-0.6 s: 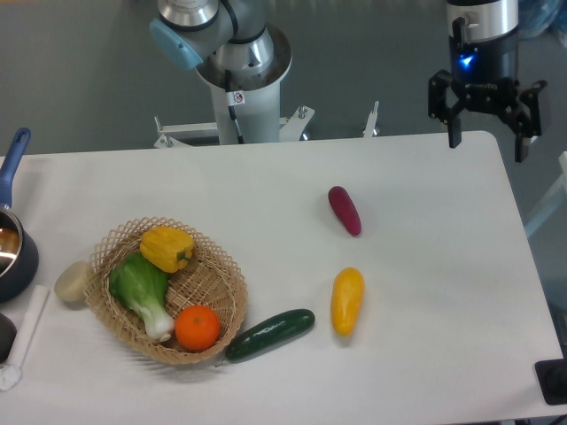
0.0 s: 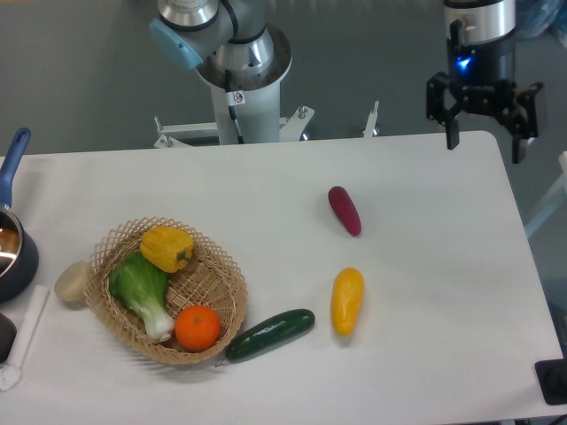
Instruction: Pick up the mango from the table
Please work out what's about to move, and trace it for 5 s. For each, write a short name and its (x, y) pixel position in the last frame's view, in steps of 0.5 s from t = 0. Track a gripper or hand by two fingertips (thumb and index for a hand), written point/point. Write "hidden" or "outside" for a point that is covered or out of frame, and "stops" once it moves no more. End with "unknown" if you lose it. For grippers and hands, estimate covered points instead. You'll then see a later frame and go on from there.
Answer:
yellow mango: (347, 301) (347, 301) (347, 301) (347, 301) (347, 301) (347, 301) (347, 301) (348, 302) (348, 304) (360, 297) (375, 283)
wicker basket: (166, 290) (166, 290) (166, 290) (166, 290) (165, 290) (152, 299) (157, 293) (163, 288) stops
yellow bell pepper: (167, 248) (167, 248) (167, 248) (167, 248) (167, 248) (175, 259) (195, 260) (204, 258) stops
green bok choy: (142, 293) (142, 293) (142, 293) (142, 293) (142, 293) (135, 291) (146, 277) (154, 271) stops
orange fruit: (197, 328) (197, 328) (197, 328) (197, 328) (196, 328) (161, 344) (152, 339) (156, 332) stops
human hand: outside outside outside outside (168, 411)/(174, 367) (131, 416)/(125, 374) (111, 403)/(102, 357) outside outside outside outside
gripper: (516, 160)/(456, 148) (492, 164)/(434, 153) (466, 189)/(404, 186) (435, 230)/(375, 227) (412, 270)/(360, 262) (398, 288)/(349, 277) (383, 290)/(335, 278) (369, 288)/(324, 275) (359, 290)/(338, 283) (369, 283)/(358, 279) (383, 272)/(372, 267)

